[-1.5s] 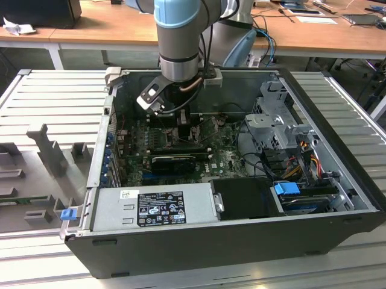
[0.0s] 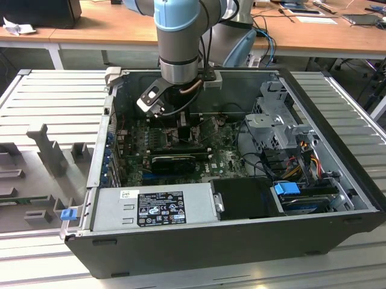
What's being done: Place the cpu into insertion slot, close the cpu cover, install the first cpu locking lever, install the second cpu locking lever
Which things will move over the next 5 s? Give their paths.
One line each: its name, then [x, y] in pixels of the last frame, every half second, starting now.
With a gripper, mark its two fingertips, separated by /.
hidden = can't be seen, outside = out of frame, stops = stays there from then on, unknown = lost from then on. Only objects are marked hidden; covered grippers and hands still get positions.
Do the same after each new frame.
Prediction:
gripper: [184, 144]/[182, 132] [184, 144]/[182, 132] [184, 144]/[182, 133] [184, 145]/[182, 132] [184, 144]/[182, 130] [184, 143]/[182, 129] [183, 137]/[183, 134] [183, 135]/[183, 135] [183, 135]/[183, 134] [184, 134]/[184, 134] [187, 134]/[187, 134]

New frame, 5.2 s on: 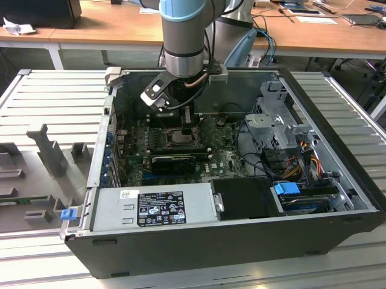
gripper: [187, 134]/[187, 134] [187, 131]/[187, 131] [188, 129]/[188, 129] [188, 125]/[188, 125] [190, 124]/[190, 124] [190, 122]/[190, 122] [191, 120]/[191, 120] [192, 118]/[192, 118] [195, 114]/[195, 114] [200, 114]/[200, 114] [206, 114]/[206, 114]

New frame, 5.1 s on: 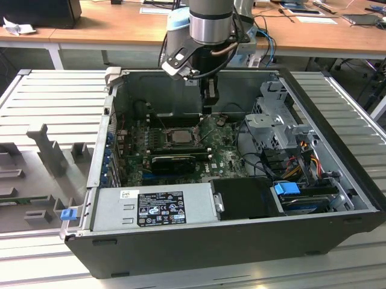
metal CPU socket cover: [206, 128] [206, 128] [206, 128] [206, 128] [206, 128] [206, 128] [206, 128] [205, 128] [203, 127] [198, 126] [188, 132]
gripper: [207, 114]/[207, 114] [210, 114]/[210, 114] [210, 115]/[210, 115] [211, 116]/[211, 116] [214, 118]/[214, 117] [220, 120]/[220, 120] [221, 122]/[221, 122] [218, 123]/[218, 123] [215, 123]/[215, 123] [211, 123]/[211, 123] [202, 123]/[202, 123]

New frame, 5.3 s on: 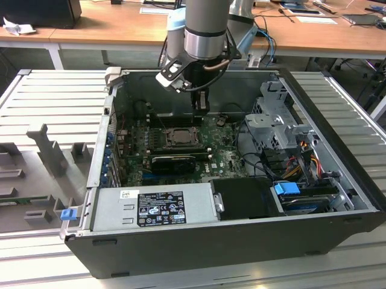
gripper: [196, 123]/[196, 123] [193, 126]/[193, 126] [190, 130]/[190, 130] [187, 130]/[187, 130] [183, 131]/[183, 131] [181, 131]/[181, 131] [181, 131]/[181, 131] [181, 130]/[181, 130] [181, 128]/[181, 128] stops

